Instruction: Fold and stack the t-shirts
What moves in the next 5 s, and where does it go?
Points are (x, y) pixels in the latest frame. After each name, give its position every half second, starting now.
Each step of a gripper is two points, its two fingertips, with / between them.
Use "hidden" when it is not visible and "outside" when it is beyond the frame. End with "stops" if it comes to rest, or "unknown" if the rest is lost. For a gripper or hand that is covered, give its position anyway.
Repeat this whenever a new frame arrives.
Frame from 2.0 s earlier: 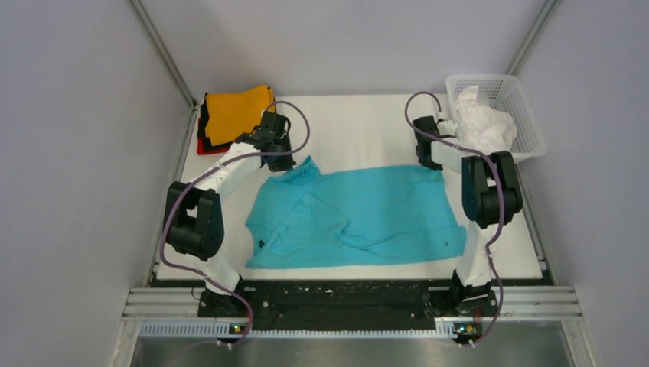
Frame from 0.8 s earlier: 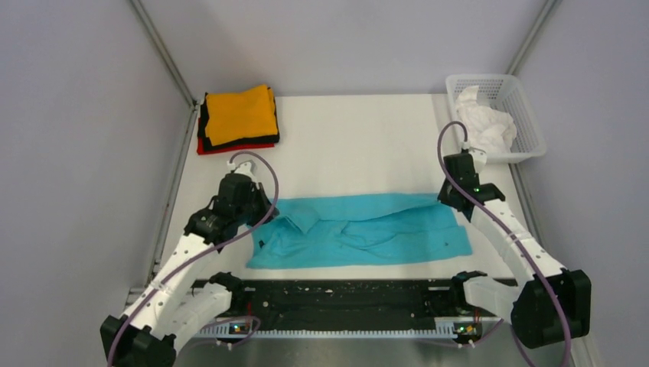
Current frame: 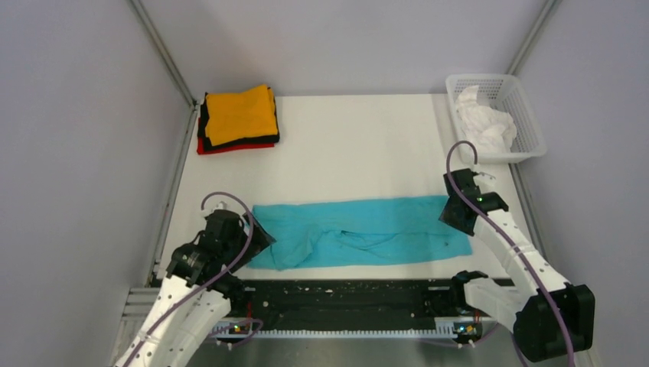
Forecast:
turquoise t-shirt: (360, 233) (360, 233) (361, 216) (361, 199) (358, 195) (358, 195) (358, 195) (358, 195) (358, 194) (358, 190) (355, 172)
robot's left gripper: (250, 258)/(273, 240) (278, 230)/(299, 214) (301, 178)/(322, 164) (354, 118)/(365, 102) (360, 112)/(372, 98) (340, 113)/(366, 109) (325, 269)/(349, 277) (335, 282)/(350, 286) (347, 283)/(348, 283) (353, 268)/(353, 268) (339, 210)/(339, 210)
robot's right gripper: (450, 220)/(464, 227) (404, 200)/(429, 211) (391, 213)/(415, 220) (354, 246)/(376, 242) (352, 247)/(375, 241) (380, 233)/(407, 235) (387, 259)/(407, 261) (392, 264)/(408, 267) (396, 266)/(404, 268) (397, 259)/(398, 260) (382, 205)/(382, 205)

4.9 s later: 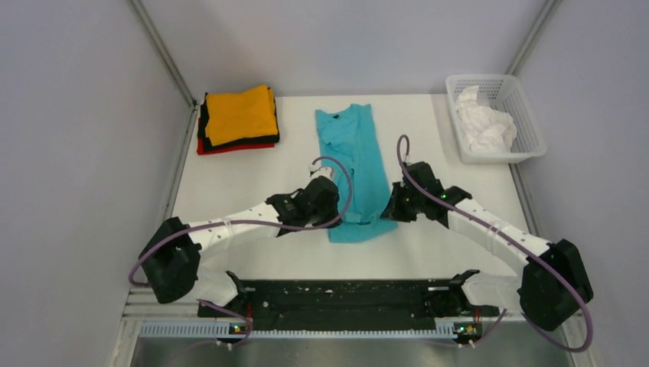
turquoise t-shirt: (355, 174) (354, 162) (354, 159) (354, 159) (354, 159) (354, 159) (354, 159) (353, 164) (349, 194) (348, 188) (348, 175)
robot's left gripper: (340, 221)/(340, 221) (331, 174)/(331, 174) (329, 165)/(329, 165) (313, 165)/(337, 158) (310, 204)/(334, 197) (319, 215)/(333, 210) (325, 214)/(332, 211) (329, 215)/(329, 215) (321, 250)/(321, 250) (319, 206)/(319, 206) (315, 168)/(315, 168)
robot's right gripper: (383, 216)/(383, 216) (377, 170)/(378, 170) (375, 161)/(375, 161) (364, 154)/(387, 160) (377, 191)/(402, 197) (382, 198)/(397, 203) (387, 202)/(394, 204) (390, 209)/(390, 209) (386, 245)/(387, 245) (383, 193)/(383, 193) (375, 152)/(375, 152)

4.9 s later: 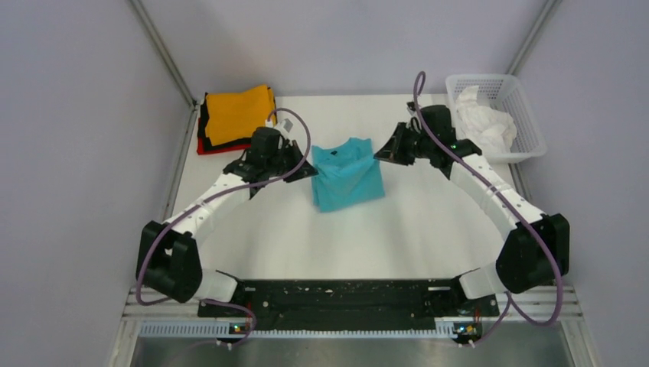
turquoise t-shirt: (348, 175) (346, 169) (344, 161) (343, 157) (343, 156) (343, 156) (344, 158) (345, 158) (347, 158) (350, 158) (341, 155)
robot's left gripper: (316, 172)/(316, 172) (313, 147)/(313, 147) (314, 134)/(314, 134) (315, 133)/(315, 133) (303, 131)/(320, 118) (326, 159)/(341, 146) (325, 171)/(339, 157) (308, 154)/(328, 143) (301, 162)/(321, 153) (321, 159)/(334, 156) (329, 156)/(330, 156)
robot's right gripper: (376, 156)/(376, 156) (374, 136)/(374, 136) (372, 128)/(373, 128) (372, 130)/(373, 130) (365, 123)/(384, 133) (339, 157)/(350, 165) (354, 171)/(364, 180) (380, 142)/(394, 150) (415, 143)/(436, 155) (428, 154)/(453, 166) (434, 159)/(461, 172)

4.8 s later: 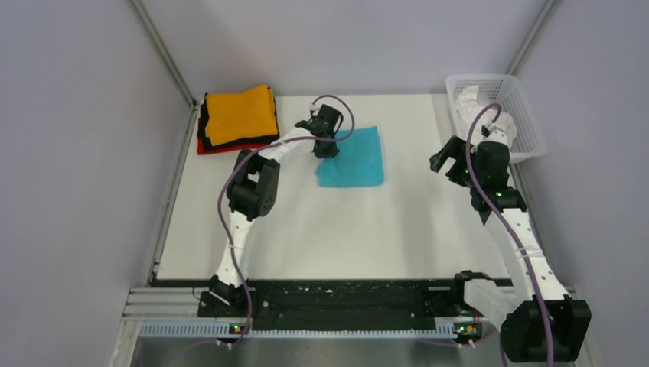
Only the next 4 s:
turquoise t-shirt: (351, 158) (320, 148) (296, 129) (285, 114) (276, 101) (267, 88) (258, 95) (248, 103) (239, 109)
robot's left gripper: (328, 157)/(332, 157) (305, 146)/(305, 146) (274, 117)/(274, 118) (267, 95)/(267, 95) (260, 79)/(261, 79) (250, 70)/(251, 70) (235, 87)/(236, 86) (211, 100)/(228, 96) (203, 100)/(230, 93)
robot's right gripper: (432, 158)/(459, 170) (436, 160)/(463, 172) (438, 161)/(466, 173) (441, 162)/(469, 174) (441, 162)/(470, 175) (442, 162)/(470, 175) stops

